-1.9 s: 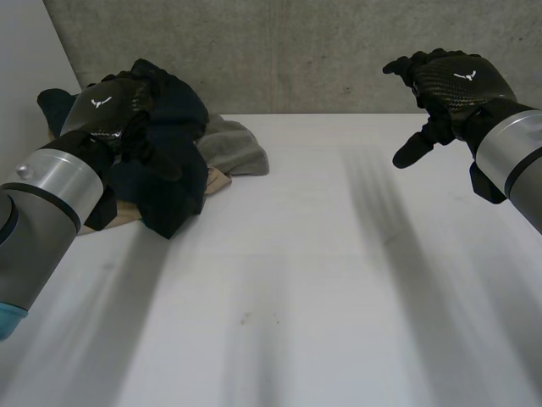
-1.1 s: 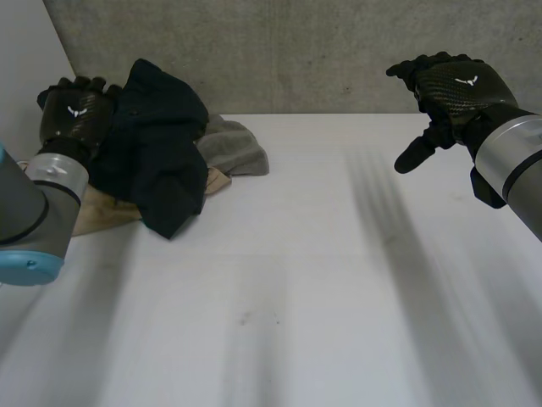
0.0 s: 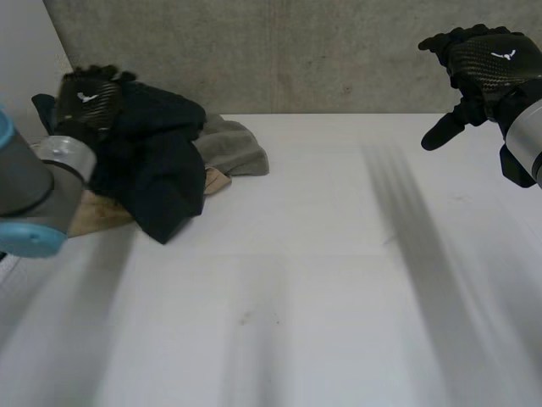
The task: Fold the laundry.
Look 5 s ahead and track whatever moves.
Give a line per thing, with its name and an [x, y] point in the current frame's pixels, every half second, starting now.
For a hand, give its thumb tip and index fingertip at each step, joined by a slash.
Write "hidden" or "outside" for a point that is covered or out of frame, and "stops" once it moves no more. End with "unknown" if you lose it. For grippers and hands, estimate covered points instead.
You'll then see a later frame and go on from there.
dark navy shorts: [135, 153] [142, 156] [309, 205] [317, 240] [320, 254] [339, 176] [347, 213] [324, 102] [321, 198] [328, 240] [336, 253]
left robot hand: [127, 154]/[133, 76] [103, 140]/[107, 92] [385, 191]/[398, 154] [275, 281]/[290, 203] [250, 348]/[277, 273] [237, 174]/[252, 127] [216, 146]/[230, 110] [174, 52]/[184, 25] [194, 231]/[215, 185] [220, 302]/[246, 247] [242, 329]/[271, 267]
right robot hand: [425, 145]/[420, 46] [423, 157]/[414, 64] [478, 112]/[483, 6] [438, 235]/[404, 153] [360, 259]/[346, 222] [470, 161]/[436, 123] [463, 186]/[438, 153] [482, 82]/[464, 45] [460, 229]/[433, 190] [454, 271]/[424, 231] [455, 268]/[425, 228]

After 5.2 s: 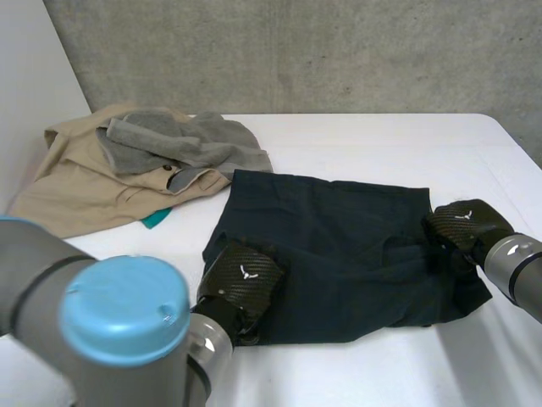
dark navy shorts: [339, 259] [339, 257] [343, 241] [322, 166] [311, 117] [316, 212] [328, 260] [327, 252] [323, 229] [330, 225] [347, 235]
left robot hand: [252, 339]/[281, 276] [240, 293]/[263, 248] [227, 200]/[245, 160] [216, 187]/[234, 151] [237, 199]/[256, 161] [233, 227]/[253, 186] [226, 271]/[250, 225] [226, 241]/[247, 182] [228, 192]/[244, 118] [230, 208]/[245, 127] [223, 192]/[236, 98]
right robot hand: [456, 267]/[425, 227] [449, 276]/[421, 237] [475, 222]/[448, 187] [483, 197]/[456, 161] [434, 200]/[418, 168] [454, 224]/[432, 194] [485, 262]/[453, 236] [468, 250]/[435, 211] [439, 225]/[406, 169] [451, 253]/[434, 216] [364, 216]/[340, 181]

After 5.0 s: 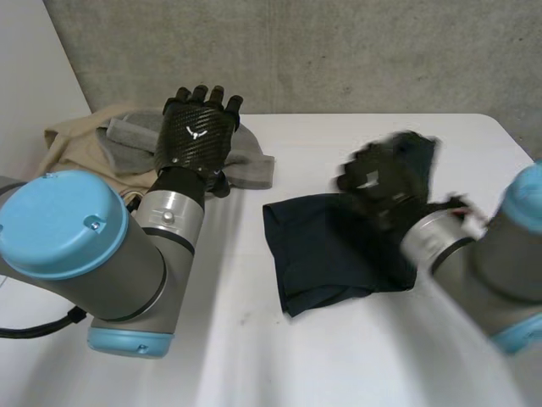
dark navy shorts: [347, 235] [322, 250] [323, 250] [326, 252] [325, 252] [322, 252] [434, 183] [494, 187] [519, 189] stops
left robot hand: [223, 192]/[236, 98] [257, 162]/[271, 62] [292, 235]/[310, 176] [290, 243]/[318, 183] [347, 245]/[411, 147] [343, 236]/[401, 134] [346, 224]/[406, 118] [350, 214]/[409, 107] [351, 197]/[410, 84] [261, 165]/[299, 67] [157, 144]/[170, 75]
right robot hand: [364, 216]/[340, 181] [349, 214]/[292, 135] [380, 246]/[348, 178] [391, 262]/[359, 196] [394, 282]/[372, 215] [373, 271]/[354, 233] [487, 174]/[476, 137] outside outside outside [423, 248]/[375, 184]

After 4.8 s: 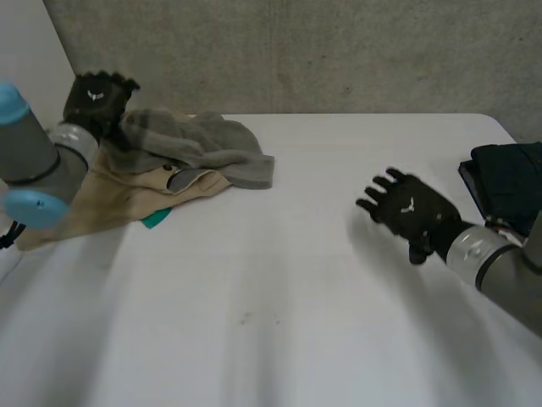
gray towel: [185, 148] [185, 148] [186, 148] [202, 159] [241, 187] [279, 215] [286, 220] [284, 205] [339, 136] [326, 102] [313, 68]
left robot hand: [127, 148]/[138, 86] [203, 136]/[217, 58] [203, 138]/[215, 71] [146, 154]/[154, 109] [173, 159]/[188, 95] [200, 163]/[221, 82] [153, 191]/[176, 142] [157, 179]/[172, 153] [103, 41]/[112, 15] [127, 52]/[136, 22] [151, 64]/[161, 30]
right robot hand: [416, 260]/[357, 202] [433, 230]/[402, 157] [440, 219]/[422, 139] [432, 237]/[406, 160] [427, 254]/[389, 178] [423, 271]/[371, 196] [346, 302]/[309, 263] [371, 250]/[344, 216] [534, 85]/[520, 47] [516, 74]/[501, 38] [498, 64]/[483, 30]

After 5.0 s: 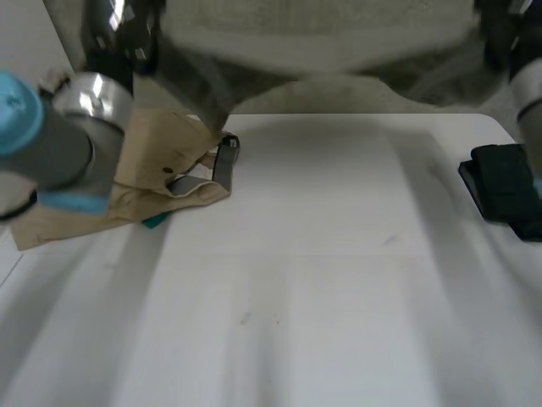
gray towel: [313, 68] [326, 246] [339, 236] [320, 194] [318, 210] [331, 265] [334, 254] [337, 243] [339, 237] stops
left robot hand: [151, 64]/[161, 30] [146, 339]/[182, 301] [169, 199]/[186, 172] [172, 192]/[182, 160] [162, 239]/[180, 199] [151, 303]/[186, 253] [166, 272]/[194, 211] [180, 241]/[201, 169] [190, 223]/[207, 144] [193, 225]/[209, 144] [196, 226]/[211, 144]
right robot hand: [498, 64]/[483, 30] [504, 276]/[468, 249] [504, 195]/[483, 170] [479, 187]/[460, 158] [490, 223]/[470, 192] [529, 284]/[505, 253] outside outside outside outside outside

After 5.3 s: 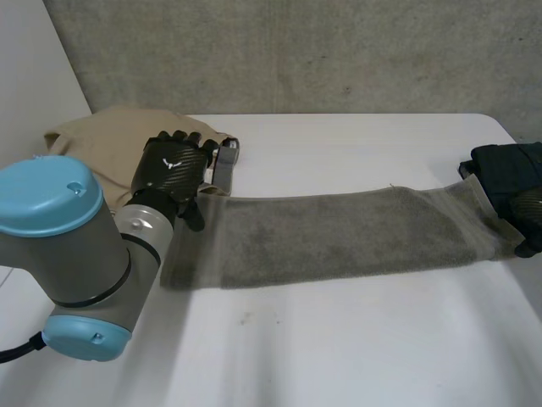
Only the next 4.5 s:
gray towel: [339, 237] [346, 237] [366, 244] [309, 249] [306, 250] [286, 254] [271, 256] [268, 256] [269, 245] [271, 226]
left robot hand: [198, 227]/[212, 144] [199, 229]/[213, 145] [177, 209]/[189, 120] [188, 210]/[200, 122] [256, 235]/[278, 151] [238, 230]/[253, 144] [259, 239]/[275, 158] [269, 236]/[308, 152] [273, 231]/[321, 145] [273, 224]/[320, 138]
right robot hand: [519, 252]/[512, 212] [530, 242]/[518, 220] [501, 170]/[478, 131] [279, 293]/[220, 237] [391, 266]/[367, 221] [350, 240]/[325, 187] [312, 255]/[286, 176] [300, 295]/[261, 220] [296, 284]/[260, 222] [298, 240]/[274, 196]

